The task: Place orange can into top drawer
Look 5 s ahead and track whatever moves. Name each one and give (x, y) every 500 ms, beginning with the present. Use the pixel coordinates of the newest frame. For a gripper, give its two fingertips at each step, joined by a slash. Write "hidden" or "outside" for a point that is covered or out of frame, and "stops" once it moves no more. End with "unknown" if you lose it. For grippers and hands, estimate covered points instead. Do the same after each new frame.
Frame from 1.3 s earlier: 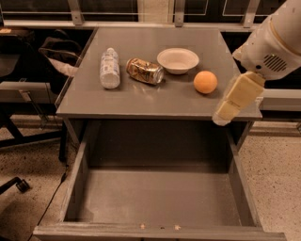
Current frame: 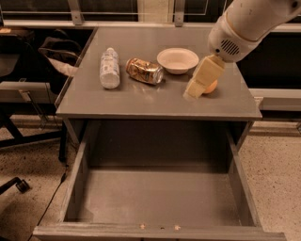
robot gripper with yellow fingers: (188, 98)/(212, 45) (171, 92)/(194, 42) (153, 85)/(176, 39) (140, 81)/(162, 37) (136, 82)/(156, 38) (134, 80)/(154, 38) (138, 75)/(159, 35) (137, 77)/(158, 38) (135, 78)/(156, 40) (131, 78)/(152, 40) (127, 78)/(149, 41)

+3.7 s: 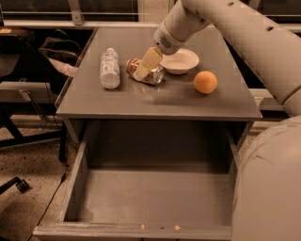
orange can: (144, 72) (144, 72) (144, 72) (144, 72) (144, 72) (144, 72) (144, 72) (144, 72) (145, 69) (147, 64) (149, 59)
robot gripper with yellow fingers: (137, 78)/(158, 40) (133, 78)/(155, 40) (130, 78)/(151, 41) (125, 78)/(147, 41) (122, 80)/(143, 42) (124, 82)/(144, 46) (126, 82)/(144, 51) (130, 79)/(141, 58) (132, 74)/(141, 57) (134, 69)/(143, 52) (135, 64)/(144, 47)

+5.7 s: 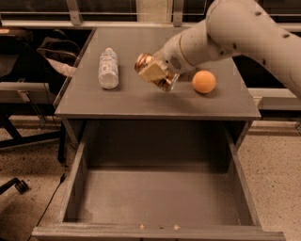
orange can: (157, 72) (157, 80) (156, 80) (160, 88) (164, 100) (168, 114) (171, 125) (173, 132) (172, 135) (175, 147) (176, 153)
robot gripper with yellow fingers: (142, 77)/(152, 59) (144, 84)/(154, 65) (142, 84)/(153, 65) (145, 93)/(157, 72) (149, 104)/(161, 83) (152, 116)/(166, 96) (156, 127)/(169, 108) (158, 133)/(172, 115) (157, 136)/(170, 118) (161, 148)/(174, 131) (162, 154)/(176, 138)

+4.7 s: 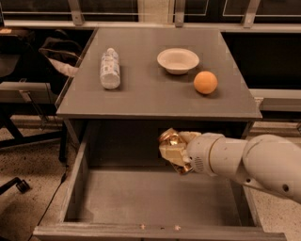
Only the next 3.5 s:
orange can: (176, 151) (176, 154) (176, 157) (176, 159) (176, 161) (173, 163) (170, 165) (168, 166)
robot gripper with yellow fingers: (162, 152)/(176, 135) (163, 155)/(176, 139) (163, 158)/(176, 142) (163, 160)/(176, 145) (164, 162)/(177, 147) (160, 167)/(183, 145) (157, 171)/(188, 143) (155, 174)/(192, 142)

